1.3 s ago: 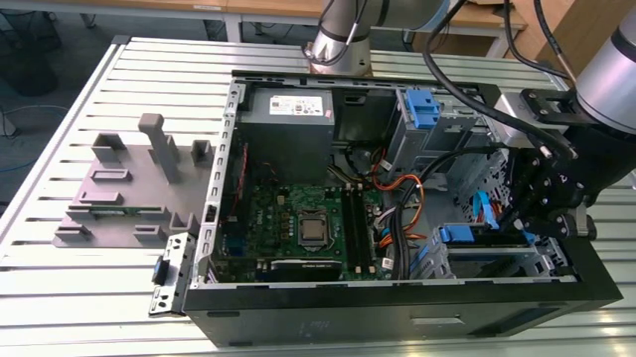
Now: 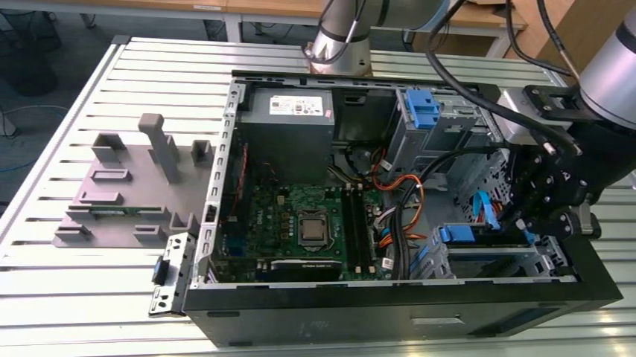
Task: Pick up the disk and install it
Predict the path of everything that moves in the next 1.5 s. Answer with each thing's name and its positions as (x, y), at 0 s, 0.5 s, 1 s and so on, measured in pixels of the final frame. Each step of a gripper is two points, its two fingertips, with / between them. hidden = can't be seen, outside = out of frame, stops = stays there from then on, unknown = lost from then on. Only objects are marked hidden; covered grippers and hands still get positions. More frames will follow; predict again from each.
gripper: (499, 222)/(503, 232) (503, 218)/(507, 228) (508, 214)/(512, 224) (510, 212)/(514, 222)

